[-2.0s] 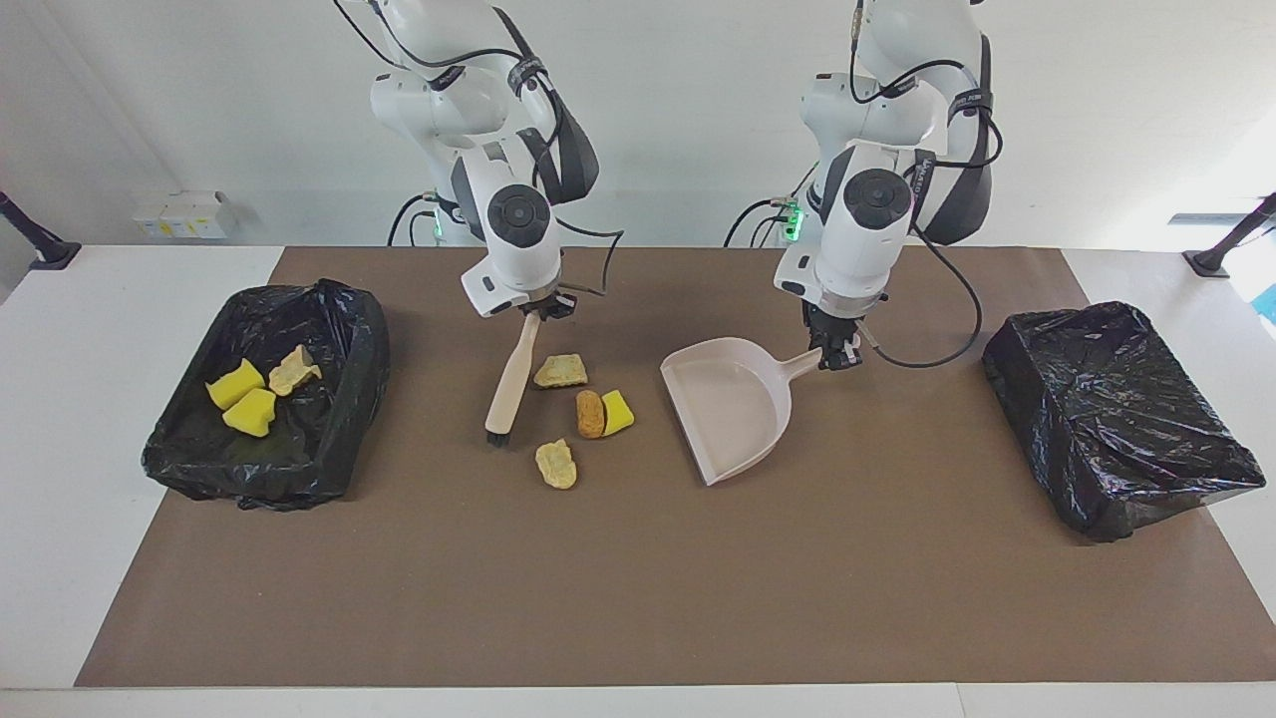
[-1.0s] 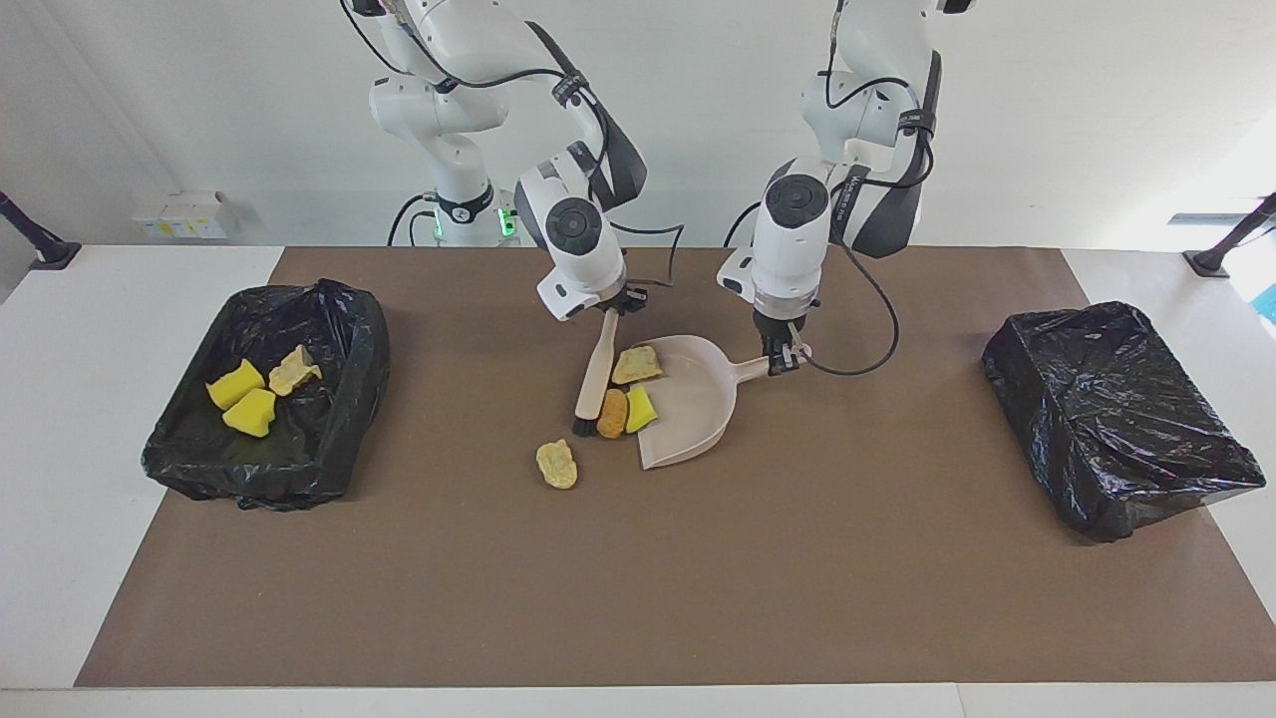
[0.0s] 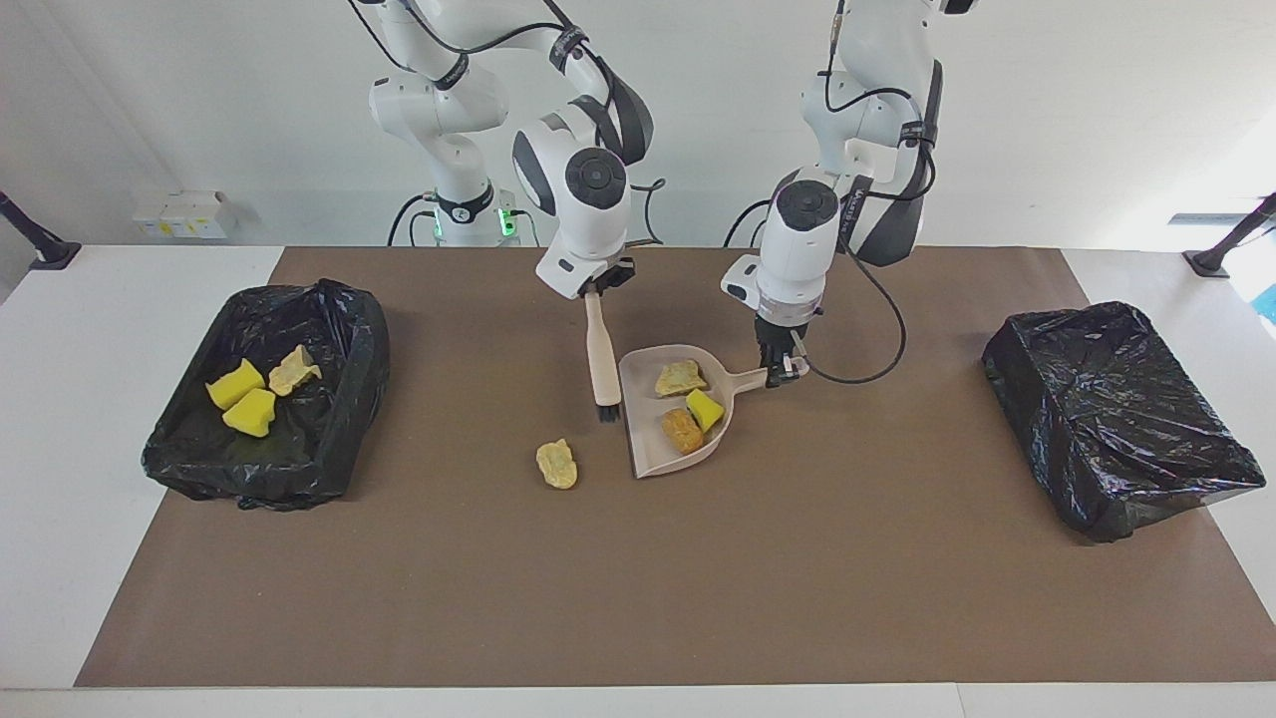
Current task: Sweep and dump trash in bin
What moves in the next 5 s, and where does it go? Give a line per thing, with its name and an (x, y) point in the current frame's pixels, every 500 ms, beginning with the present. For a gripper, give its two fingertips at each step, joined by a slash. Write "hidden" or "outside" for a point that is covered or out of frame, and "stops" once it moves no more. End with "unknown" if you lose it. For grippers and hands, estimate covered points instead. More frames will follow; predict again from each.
beige hand brush: (600, 355) (529, 413) (551, 421) (616, 386) (624, 345) (598, 316) (613, 297) (624, 297) (636, 306) stops
pale pink dustpan: (680, 407) (684, 412) (687, 411) (685, 409) (689, 410) (715, 409) (774, 402) (853, 392) (975, 375) (1087, 355) (1174, 361)
tan bread wedge: (680, 377) (685, 381) (687, 379) (687, 376) (692, 377) (716, 377) (771, 369) (845, 360) (962, 346) (1071, 327) (1106, 344)
orange-brown nugget: (682, 431) (693, 435) (698, 433) (701, 430) (710, 430) (739, 432) (800, 428) (880, 419) (1004, 402) (1122, 380) (1136, 409)
yellow sponge piece: (704, 409) (711, 412) (715, 408) (712, 405) (714, 404) (741, 401) (800, 396) (878, 388) (999, 372) (1112, 350) (1165, 364)
pale yellow oval food scrap: (556, 463) (556, 463) (592, 443) (649, 414) (680, 404) (701, 407) (759, 400) (837, 391) (959, 374) (1071, 357) (1071, 384)
robot's left gripper: (766, 372)/(771, 386) (771, 370)/(777, 384) (772, 360)/(780, 374) (769, 363)/(777, 377) (766, 368)/(772, 382) (801, 368)/(809, 384) (899, 360)/(908, 377) (1029, 352)/(1041, 369) (1146, 316)/(1159, 332) (1250, 305)/(1265, 321) outside
robot's right gripper: (585, 294)/(599, 293) (474, 353)/(489, 350) (498, 374)/(512, 370) (601, 319)/(613, 313) (611, 292)/(625, 289) (572, 242)/(587, 241) (608, 236)/(621, 235) (622, 246)/(635, 245) (630, 260)/(643, 260) (629, 266)/(649, 265) (607, 291)/(656, 289)

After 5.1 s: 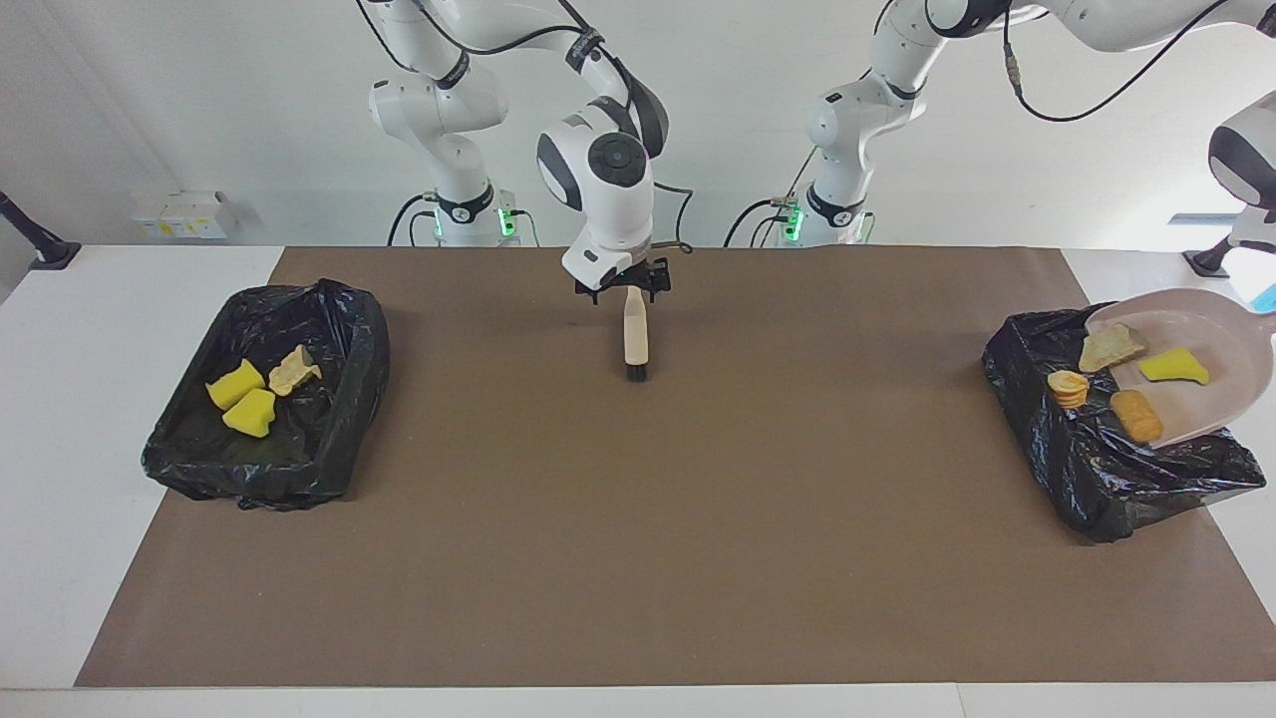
pale pink dustpan: (1188, 363) (1225, 346) (1259, 329) (1177, 356) (1022, 392) (962, 412) (786, 471) (709, 474) (628, 471) stops
orange-brown nugget: (1136, 415) (1113, 423) (1091, 431) stops
robot's left gripper: outside outside outside (1252, 308)/(1264, 326) (1066, 342)/(1082, 358) (943, 353)/(963, 362) (775, 371)/(794, 375) (644, 379)/(662, 382) (617, 388)/(646, 388) (695, 402)/(752, 398) (840, 404)/(903, 410)
robot's right gripper: (600, 299)/(651, 297) (563, 325)/(620, 326) (463, 342)/(528, 347) (302, 271)/(375, 279) (266, 229)/(336, 237) (273, 232)/(342, 239) (275, 232)/(344, 239) (279, 235)/(347, 241) stops

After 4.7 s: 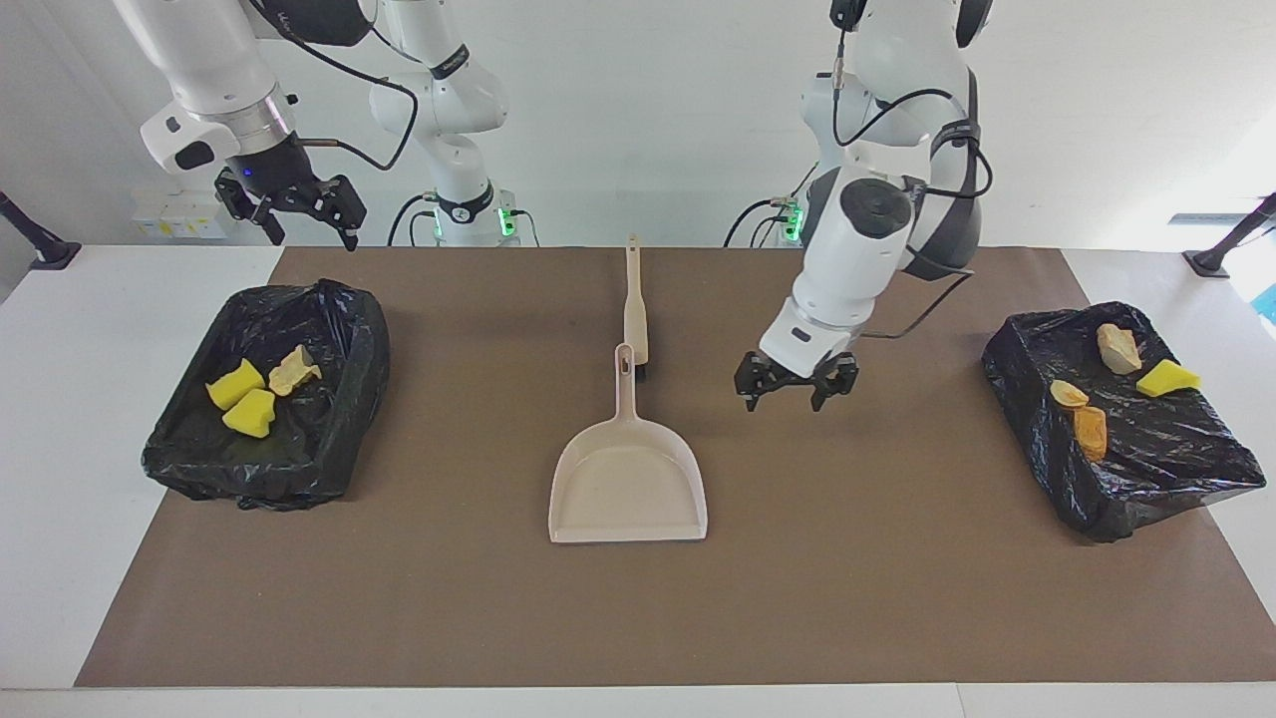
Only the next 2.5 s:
robot's left gripper: (750, 407)/(810, 406) (897, 391)/(963, 402) (976, 327)/(1046, 339) (976, 303)/(1048, 311) (969, 281)/(1040, 289) (963, 267)/(1034, 275)

